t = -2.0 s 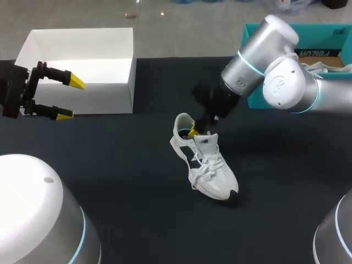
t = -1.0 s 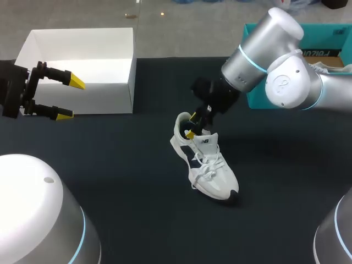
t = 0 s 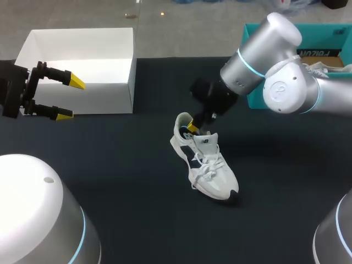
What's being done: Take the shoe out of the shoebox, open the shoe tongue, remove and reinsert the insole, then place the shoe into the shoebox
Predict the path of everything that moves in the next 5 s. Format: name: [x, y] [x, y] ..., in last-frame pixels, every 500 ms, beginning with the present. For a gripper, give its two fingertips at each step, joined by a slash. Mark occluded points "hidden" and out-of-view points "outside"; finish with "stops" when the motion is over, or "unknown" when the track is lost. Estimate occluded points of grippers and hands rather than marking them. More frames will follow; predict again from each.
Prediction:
robot's right gripper: [190, 130]/[190, 130] [188, 131]/[188, 131] [189, 132]/[189, 131] [188, 131]/[190, 127] [188, 130]/[198, 114] [194, 116]/[199, 111] [196, 118]/[196, 118] [189, 121]/[189, 121] [195, 133]/[195, 133] [188, 142]/[188, 142] [190, 131]/[191, 131]

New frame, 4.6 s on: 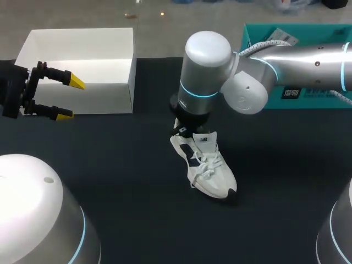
robot's right gripper: [186, 141]/[186, 141] [191, 132]/[191, 132] [192, 142]/[192, 142] [194, 137]/[194, 137] [200, 141]/[200, 141] [194, 146]/[203, 141] [186, 149]/[209, 137] [187, 146]/[211, 134] [193, 142]/[218, 130] [203, 151]/[226, 141] [213, 148]/[216, 147]

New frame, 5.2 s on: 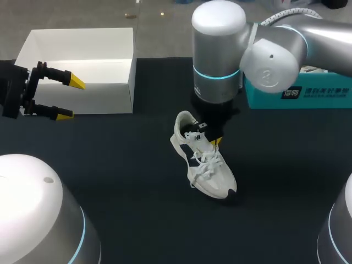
robot's right gripper: [214, 145]/[214, 145] [208, 142]/[208, 142] [205, 139]/[205, 139] [202, 139]/[202, 139] [197, 130]/[197, 130] [197, 129]/[197, 129] [194, 114]/[194, 114] [184, 113]/[182, 107] [189, 121]/[179, 101] [188, 127]/[177, 107] [186, 130]/[180, 118]

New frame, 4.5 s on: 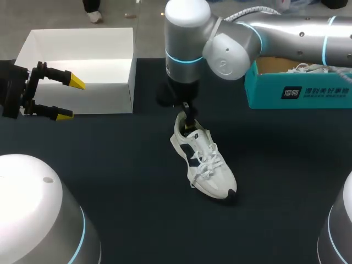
white sneaker: [203, 158] [203, 158] [214, 137] [228, 111] [239, 90] [241, 86] [253, 74] [290, 56] [317, 41] [321, 38] [339, 31]
black insole: [203, 158] [203, 158] [214, 138] [227, 113] [238, 93] [240, 89] [251, 77] [288, 59] [316, 44] [319, 40] [337, 34]
robot's right gripper: [188, 127]/[177, 107] [186, 130]/[180, 118] [188, 120]/[186, 117] [200, 85]/[198, 82] [204, 60]/[202, 56] [205, 59]/[202, 55] [221, 41]/[219, 38] [264, 23]/[262, 20] [288, 13]/[286, 10] [291, 13]/[289, 10] [318, 7]/[316, 4]

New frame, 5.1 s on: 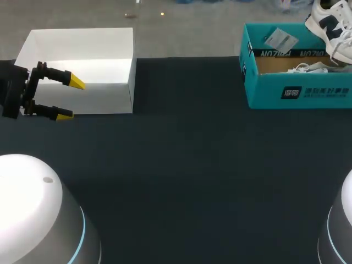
white sneaker: [342, 30] [328, 25] [314, 20] [305, 16] [306, 13] [309, 15] [310, 20] [309, 27] [307, 35] [303, 46] [301, 56]
robot's right gripper: [321, 7]/[320, 4] [334, 4]/[334, 1] [335, 6]/[337, 4] [335, 5]/[338, 4] [346, 15]/[350, 14] [346, 15]/[350, 15] outside outside [348, 36]/outside [343, 43]/[347, 43] [339, 59]/[343, 59]

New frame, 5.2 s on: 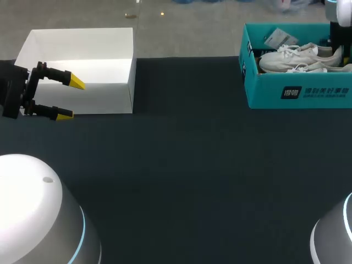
robot's left gripper: [84, 88]/[74, 114] [84, 88]/[74, 114] [84, 88]/[74, 114] [84, 88]/[74, 114] [84, 88]/[74, 114] [84, 88]/[74, 114] [83, 82]/[73, 109] [85, 53]/[83, 85] [82, 39]/[91, 71] [77, 39]/[93, 67] [72, 46]/[91, 63]
robot's right gripper: [339, 63]/[343, 63] [333, 63]/[349, 63] [332, 46]/outside [342, 37]/outside [351, 49]/outside [351, 51]/outside outside outside outside outside outside

